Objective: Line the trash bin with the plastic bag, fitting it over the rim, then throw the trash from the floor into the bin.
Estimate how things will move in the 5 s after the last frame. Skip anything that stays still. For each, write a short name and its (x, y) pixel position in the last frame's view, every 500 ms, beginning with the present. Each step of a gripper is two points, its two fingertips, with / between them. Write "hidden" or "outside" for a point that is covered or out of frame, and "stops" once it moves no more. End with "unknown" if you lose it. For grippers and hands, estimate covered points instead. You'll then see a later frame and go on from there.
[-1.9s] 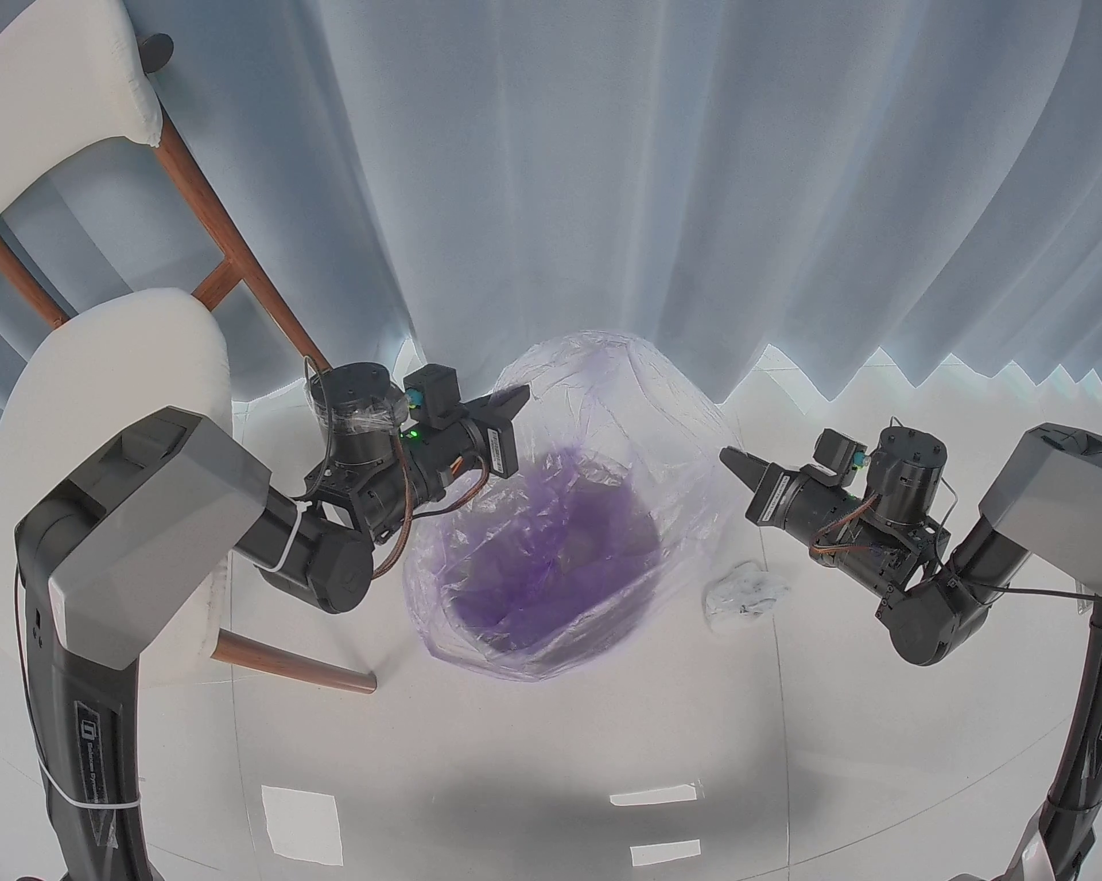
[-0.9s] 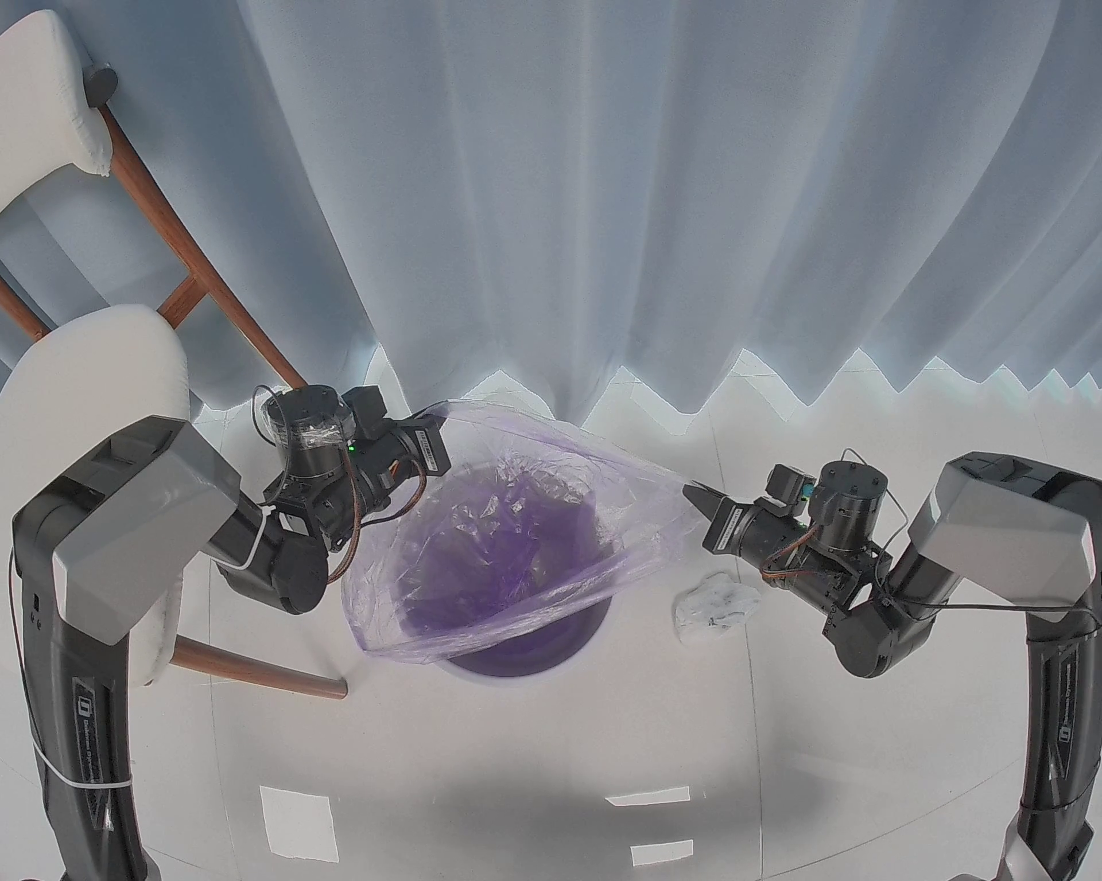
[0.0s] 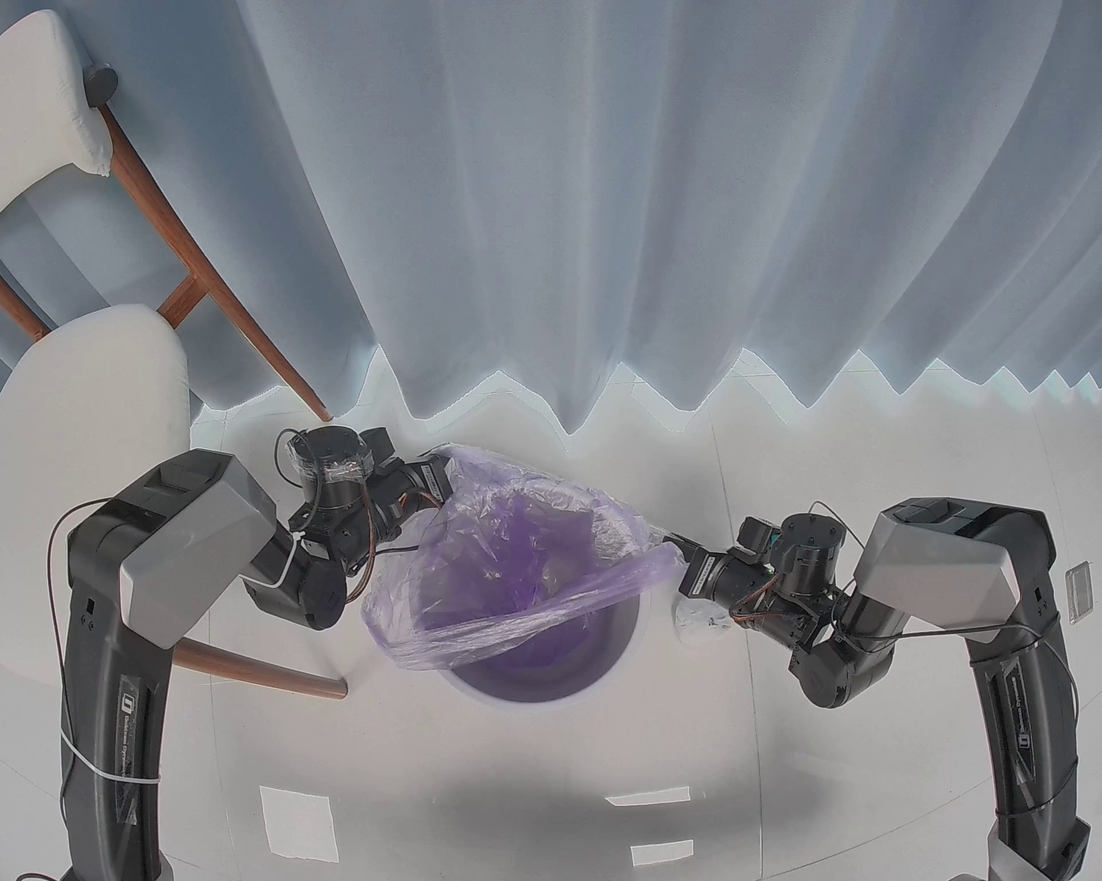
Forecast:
purple plastic bag: (513, 559) (510, 561) (511, 571) (514, 582) (515, 582) (514, 580) (513, 576) (513, 576) (512, 576) (511, 576) (511, 564)
robot's left gripper: (442, 448)/(445, 448) (442, 443)/(445, 441) (435, 466)/(437, 464) (432, 472)/(433, 470) (423, 493)/(423, 490) (419, 523)/(434, 470) (396, 506)/(421, 457) (357, 510)/(414, 495) (372, 493)/(441, 493) (348, 368)/(424, 365) (315, 231)/(375, 178)
robot's right gripper: (670, 543)/(673, 543) (669, 538)/(672, 539) (667, 539)/(670, 539) (676, 546)/(678, 546) (676, 549)/(679, 550) (680, 515)/(718, 548) (722, 489)/(755, 534) (702, 533)/(748, 582) (603, 572)/(667, 626) (553, 588)/(617, 651) (493, 635)/(562, 696)

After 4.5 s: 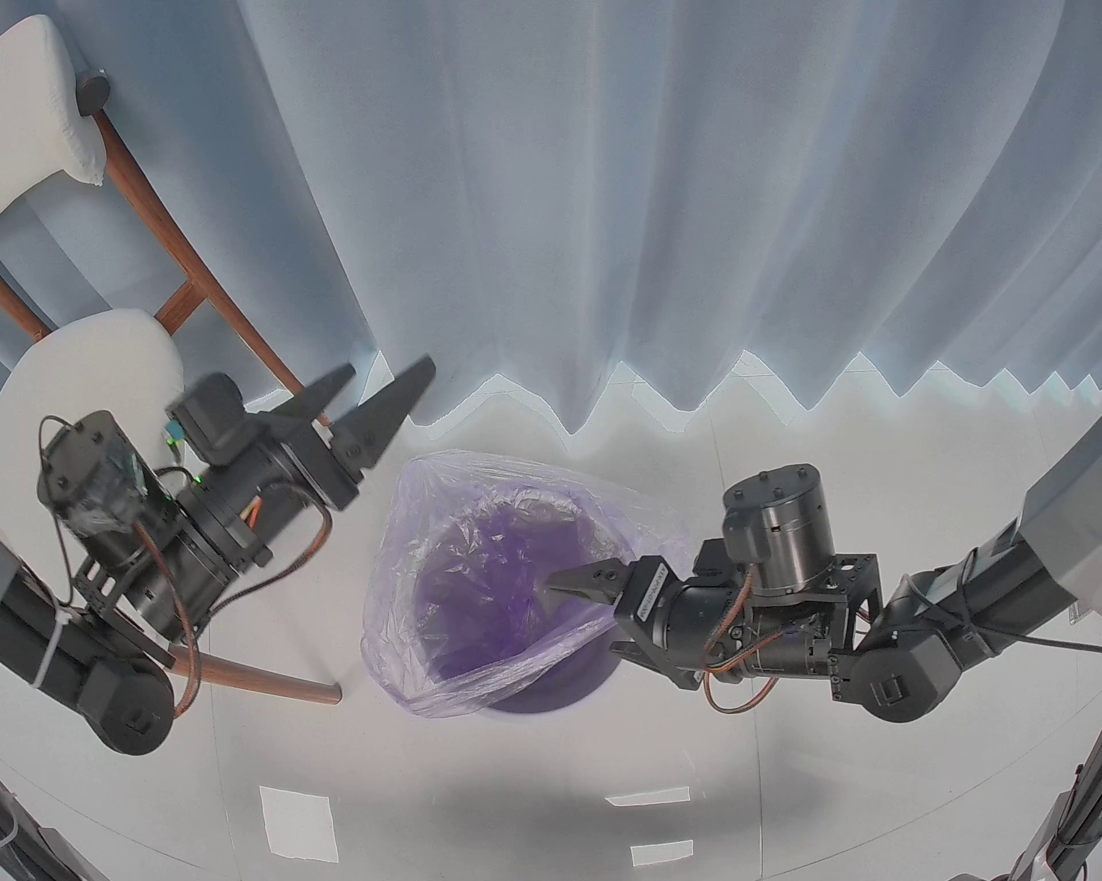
purple plastic bag: (511, 576) (511, 564) (512, 549) (513, 530) (513, 530) (513, 530) (513, 530) (517, 544) (525, 568) stops
round trash bin: (522, 604) (522, 591) (522, 574) (525, 552) stops
robot's left gripper: (348, 368)/(424, 365) (315, 231)/(375, 178) (321, 249)/(379, 198) (334, 280)/(395, 238) (329, 301)/(387, 268) (328, 307)/(386, 276) (328, 307)/(385, 277) (329, 315)/(386, 286) (328, 317)/(385, 289) (330, 312)/(388, 282) (349, 345)/(415, 328)
robot's right gripper: (553, 588)/(617, 651) (493, 635)/(562, 696) (475, 626)/(544, 688) (513, 575)/(566, 636) (555, 673)/(559, 677) (541, 649)/(574, 674) (536, 543)/(585, 607) (568, 672)/(572, 674) (575, 735)/(579, 735) (575, 715)/(593, 717) (529, 722)/(603, 729)

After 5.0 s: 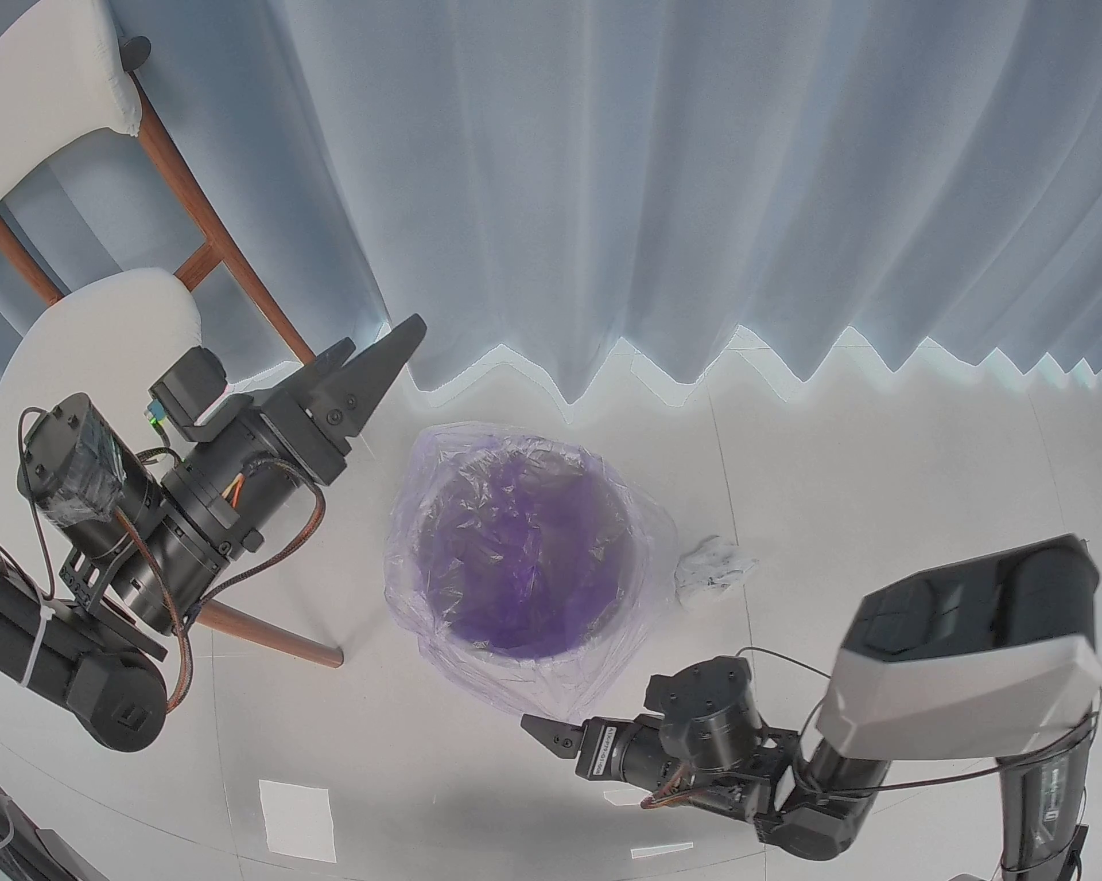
robot's left gripper: (349, 345)/(415, 328) (358, 377)/(428, 366) (331, 548)/(403, 548) (330, 594)/(398, 581) (390, 632)/(454, 602) (405, 635)/(460, 600) (407, 627)/(410, 625) (402, 642)/(404, 640) (411, 652)/(414, 651) (376, 673)/(431, 640) (338, 663)/(400, 627)
robot's right gripper: (529, 722)/(603, 729) (668, 601)/(719, 635) (809, 516)/(863, 534) (821, 512)/(877, 526) (817, 524)/(874, 533) (816, 527)/(875, 531) (813, 531)/(873, 534) (819, 523)/(877, 527) stops

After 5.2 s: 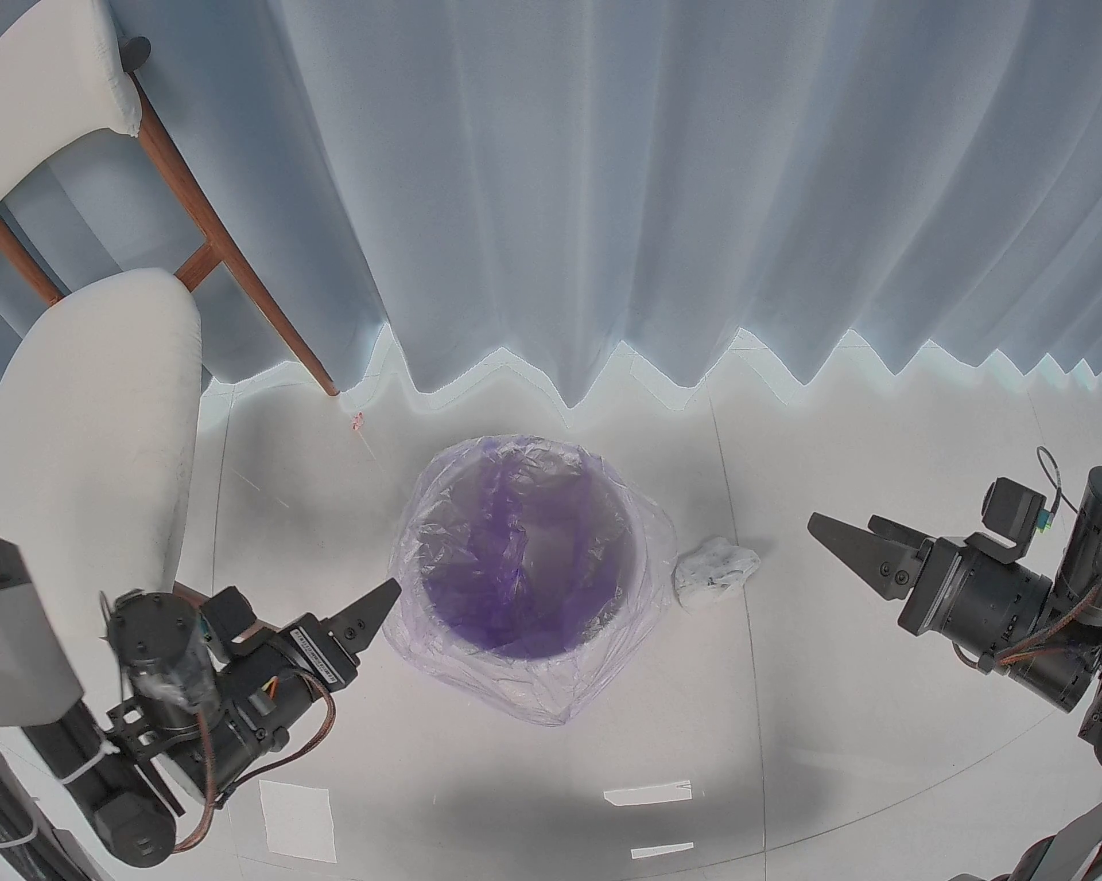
purple plastic bag: (529, 573) (529, 573) (529, 573) (529, 573) (500, 574) (471, 575) (456, 583) (451, 587) stops
round trash bin: (529, 552) (529, 552) (529, 552) (529, 552) (497, 553) (464, 554) (449, 562) (444, 566) stops
crumpled white paper: (715, 571) (715, 571) (715, 571) (715, 571) (692, 574) (669, 576) (658, 583) stops
robot's left gripper: (330, 625)/(393, 590) (332, 564)/(351, 530) (266, 475)/(256, 445) (232, 261)/(219, 161) (176, 152)/(150, 34) (149, 170)/(96, 60) (138, 174)/(77, 66) (141, 181)/(77, 73) stops
robot's right gripper: (817, 528)/(874, 531) (757, 617)/(821, 603) (740, 617)/(802, 612) (734, 615)/(789, 631) (665, 596)/(724, 620) (637, 605)/(701, 624) (599, 603)/(662, 614) (551, 566)/(607, 588) (562, 579)/(573, 583) (572, 574)/(575, 575) (574, 579)/(578, 580)

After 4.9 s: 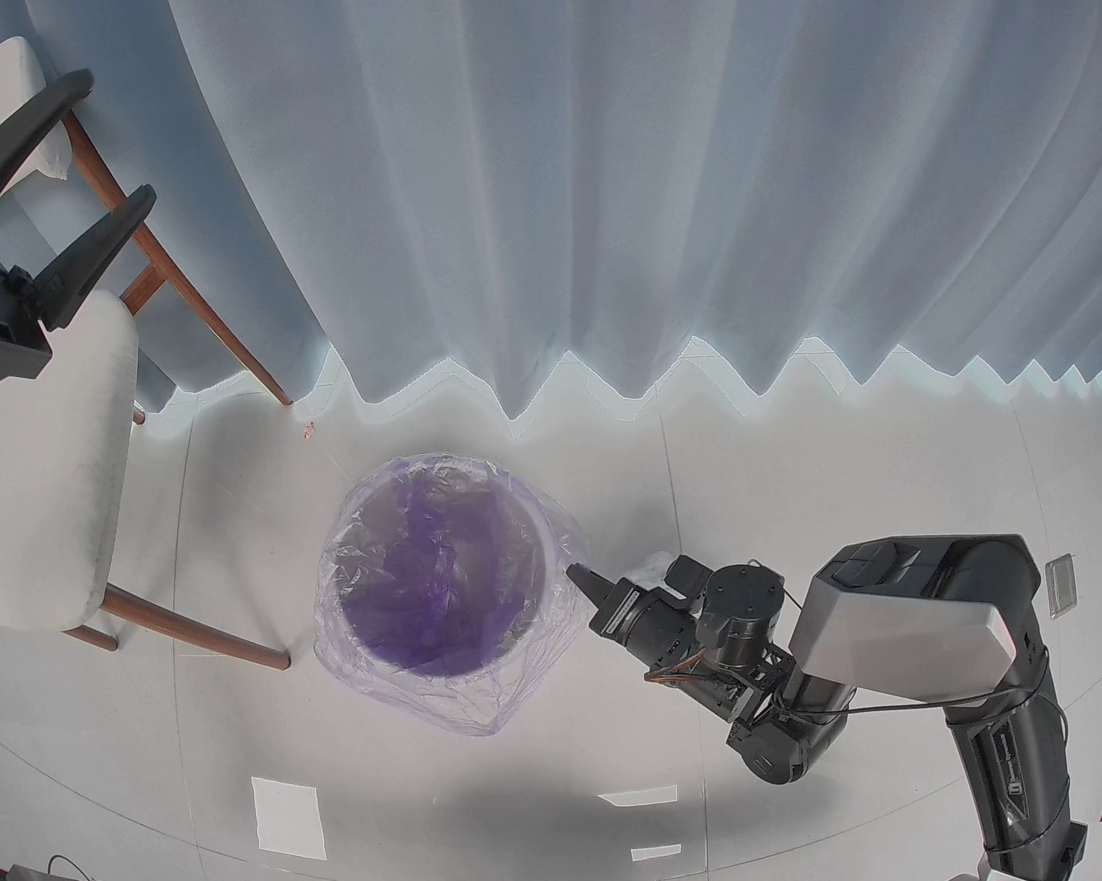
crumpled white paper: (654, 587) (654, 587) (654, 587) (654, 587) (654, 587) (654, 587) (650, 593) (648, 598) (646, 602) (644, 614) (642, 624)
robot's left gripper: (144, 188)/(78, 80) (143, 187)/(77, 80) (138, 185)/(70, 77) (135, 188)/(57, 81) (145, 200)/(56, 91) (142, 205)/(65, 99) (111, 216)/(56, 128) (91, 241)/(40, 173) (94, 250)/(38, 187) stops
robot's right gripper: (574, 574)/(577, 575) (587, 616)/(591, 617) (587, 621)/(596, 622) (606, 587)/(664, 601) (687, 571)/(748, 572) (657, 572)/(719, 571) (636, 590)/(697, 586) (633, 597)/(694, 588) (637, 613)/(699, 602) (664, 604)/(668, 603) (650, 597)/(689, 594)

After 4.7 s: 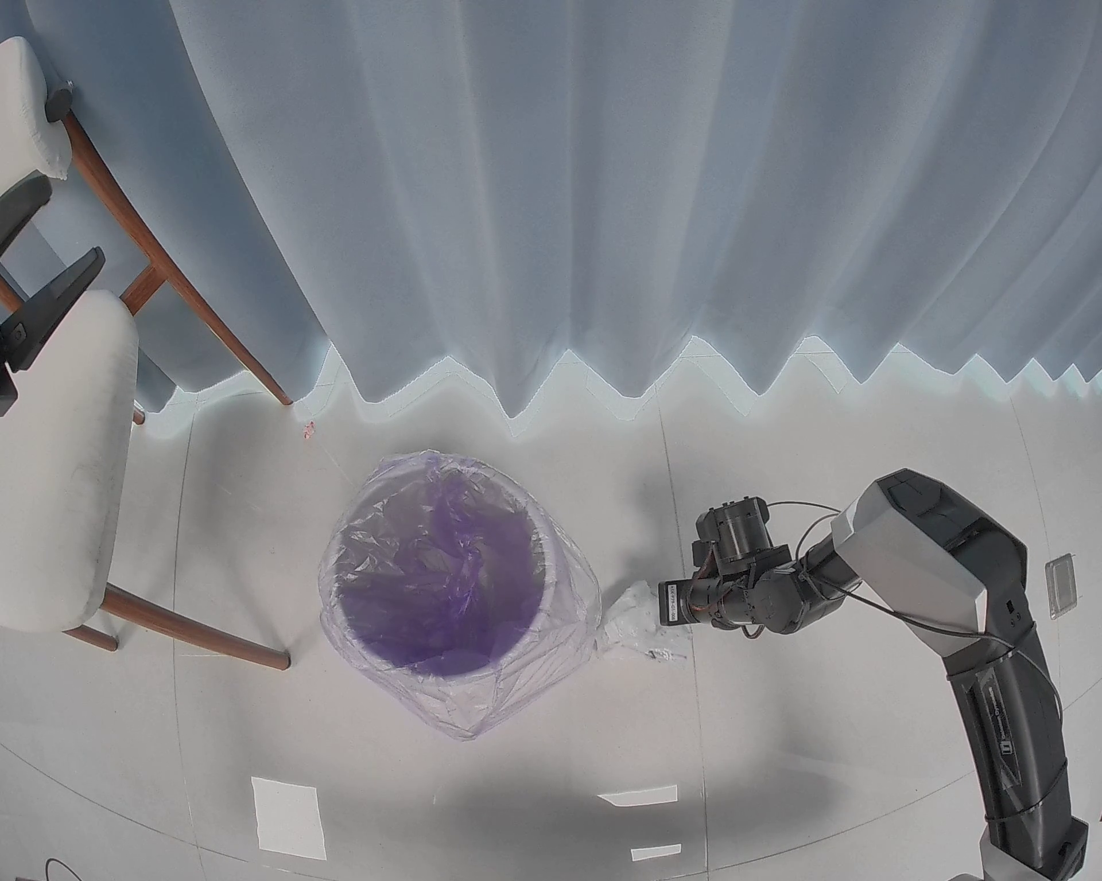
purple plastic bag: (456, 590) (456, 590) (460, 561) (460, 557) (460, 557) (459, 557) (472, 556) (539, 557) (616, 557) (670, 563) (669, 561)
round trash bin: (443, 571) (443, 571) (444, 540) (446, 535) (446, 535) (445, 535) (460, 534) (533, 536) (623, 536) (682, 540) (682, 538)
crumpled white paper: (642, 623) (642, 624) (644, 607) (644, 611) (649, 612) (653, 584) (638, 535) (610, 521) (653, 514) (679, 525) (662, 550)
robot's left gripper: (94, 251)/(38, 188) (86, 237)/(27, 173) (84, 231)/(21, 168) (83, 232)/(18, 169) (83, 232)/(16, 169) (89, 250)/(15, 195) (103, 313)/(21, 278) (96, 330)/outside (90, 326)/outside (90, 322)/outside (89, 319)/outside
robot's right gripper: (666, 603)/(670, 603) (624, 590)/(690, 585) (598, 592)/(664, 584) (600, 606)/(666, 597) (631, 600)/(641, 599) (646, 587)/(657, 588) (620, 489)/(633, 489) (592, 499)/(606, 497) (642, 492)/(655, 489) (666, 503)/(678, 501) (641, 516)/(713, 498)

